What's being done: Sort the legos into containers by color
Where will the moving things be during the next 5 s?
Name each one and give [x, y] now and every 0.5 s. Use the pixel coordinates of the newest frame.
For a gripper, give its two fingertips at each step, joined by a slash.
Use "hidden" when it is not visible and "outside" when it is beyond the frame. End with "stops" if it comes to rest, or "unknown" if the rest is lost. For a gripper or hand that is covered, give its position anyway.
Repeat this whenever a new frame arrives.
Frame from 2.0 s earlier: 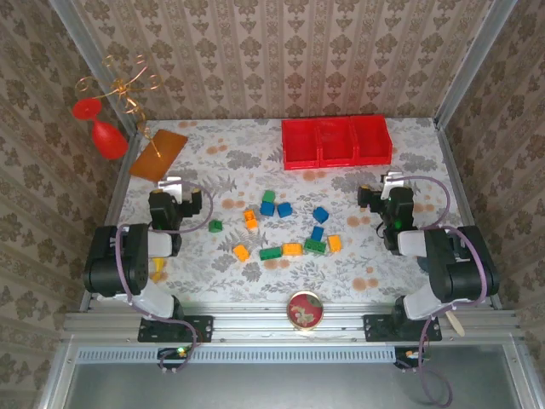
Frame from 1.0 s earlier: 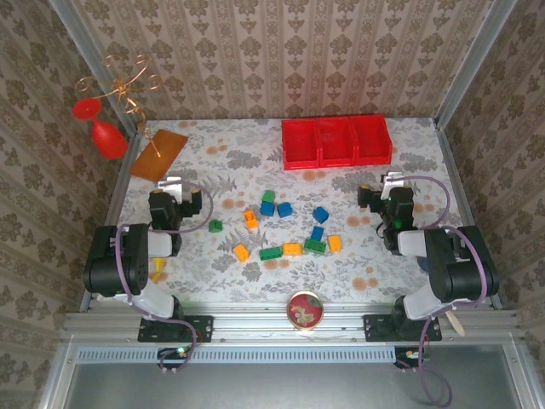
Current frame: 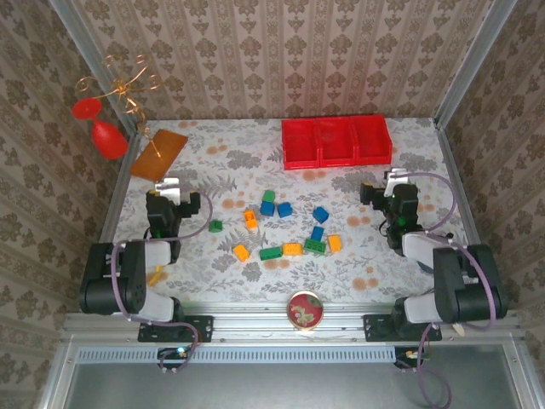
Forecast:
red three-compartment tray: [336, 142] [336, 142] [336, 142] [336, 142] [335, 142] [323, 145] [309, 153] [295, 158] stops
robot's left gripper: [161, 189]/[192, 189] [160, 177]/[193, 177] [167, 182]/[199, 180] [168, 183]/[199, 181] [169, 182]/[200, 181] [168, 180]/[200, 179] [168, 180]/[200, 179] [168, 180]/[200, 179] [168, 180]/[200, 179] [164, 184]/[196, 181] [158, 195]/[188, 187]
robot's right gripper: [368, 183]/[398, 184] [373, 158]/[403, 164] [356, 154]/[384, 160] [350, 150]/[371, 155] [349, 145]/[362, 147] [339, 154]/[345, 154] [326, 162]/[331, 163] [312, 167]/[317, 167] [307, 167]/[314, 168] [304, 168]/[319, 168] [317, 171]/[339, 172]

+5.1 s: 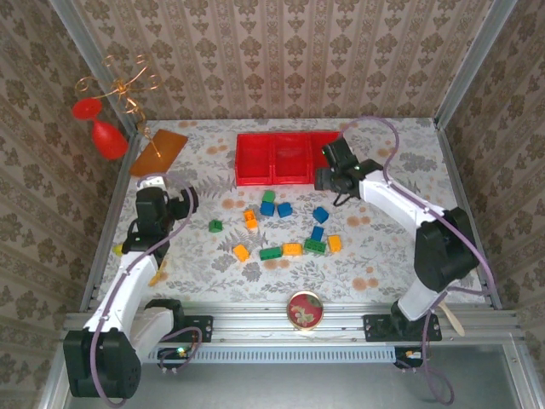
robot's left gripper: [158, 200]/[188, 191] [182, 218]/[212, 212] [199, 224]/[223, 222] [204, 225]/[223, 224] [206, 225]/[222, 224] [210, 224]/[221, 224] [214, 224]/[224, 223] [217, 222]/[228, 221] [224, 188]/[234, 187] [238, 150]/[248, 149] [249, 145]/[259, 145]
robot's right gripper: [322, 181]/[346, 182] [339, 214]/[366, 218] [341, 215]/[372, 222] stops

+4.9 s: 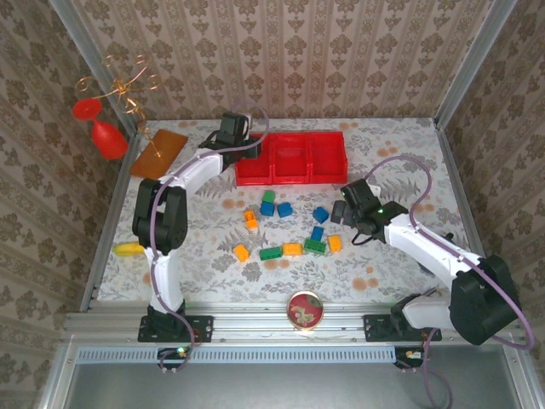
blue lego brick: [320, 214] [320, 214] [320, 214] [320, 214] [320, 214] [320, 214] [321, 215] [322, 217] [328, 222] [330, 198] [330, 165]
robot's left gripper: [247, 145]/[256, 145] [249, 148]/[262, 148] [247, 144]/[264, 145] [227, 145]/[256, 145] [200, 178]/[230, 175] [187, 194]/[217, 188] [189, 197]/[218, 191] stops
robot's right gripper: [341, 213]/[372, 220] [339, 211]/[370, 218] [338, 211]/[368, 217] [327, 210]/[357, 213] [314, 212]/[339, 211] [311, 218]/[335, 214] [310, 218]/[333, 214] [313, 217]/[330, 214] [322, 213]/[331, 213] [327, 186]/[335, 185] [327, 152]/[336, 152]

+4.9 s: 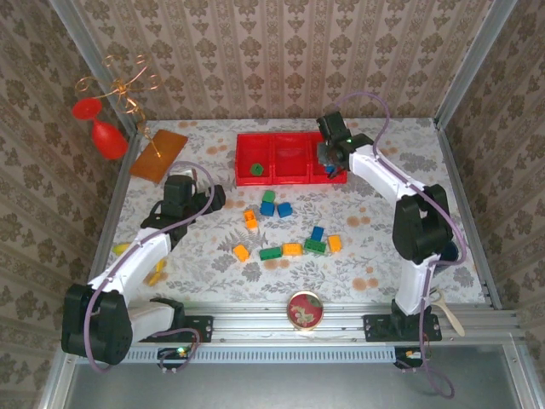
robot's left gripper: [189, 199]/[218, 191] [191, 199]/[219, 192] [193, 201]/[221, 194] [214, 210]/[242, 207] [227, 218]/[255, 217] [238, 215]/[261, 214] [239, 216]/[259, 216] [242, 218]/[252, 218] [241, 215]/[250, 216] [246, 195]/[255, 195] [273, 165]/[282, 166]
robot's right gripper: [327, 155]/[336, 155] [325, 146]/[336, 146] [321, 145]/[338, 144] [328, 163]/[358, 164] [336, 193]/[366, 197] [338, 195]/[369, 199] [339, 194]/[369, 199] [339, 194]/[369, 199] [340, 195]/[371, 200] stops

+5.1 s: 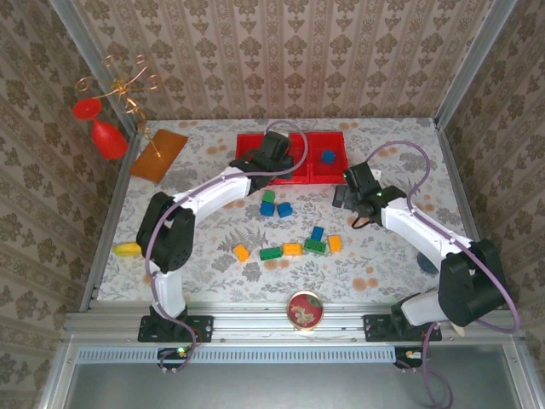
robot's left gripper: [278, 161]/[288, 162] [292, 153]/[301, 155] [288, 155]/[300, 157] [283, 158]/[297, 161] [263, 175]/[281, 179] [260, 193]/[277, 196] [260, 192]/[274, 194] [259, 195]/[271, 196] [259, 196]/[267, 197] [250, 179]/[259, 180] [249, 162]/[258, 162]

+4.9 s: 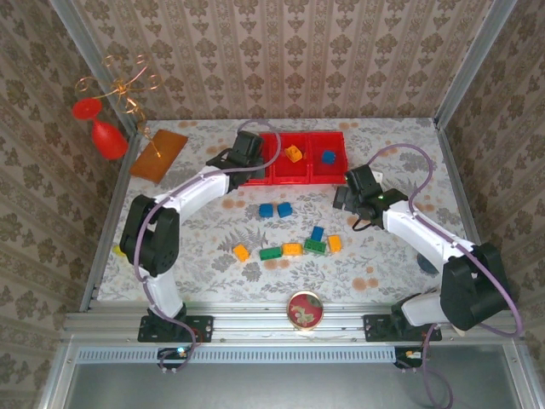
robot's left gripper: [248, 164]/[258, 164] [247, 155]/[256, 155] [247, 156]/[259, 156] [241, 154]/[257, 154] [219, 164]/[249, 162] [194, 190]/[225, 185] [183, 212]/[213, 204] [183, 216]/[213, 208] stops
robot's right gripper: [344, 198]/[374, 206] [343, 198]/[374, 206] [341, 199]/[372, 206] [338, 201]/[369, 207] [328, 210]/[360, 213] [302, 212]/[333, 212] [273, 215]/[302, 210] [271, 218]/[297, 212] [278, 214]/[299, 210] [283, 210]/[297, 207] [289, 208]/[300, 207]

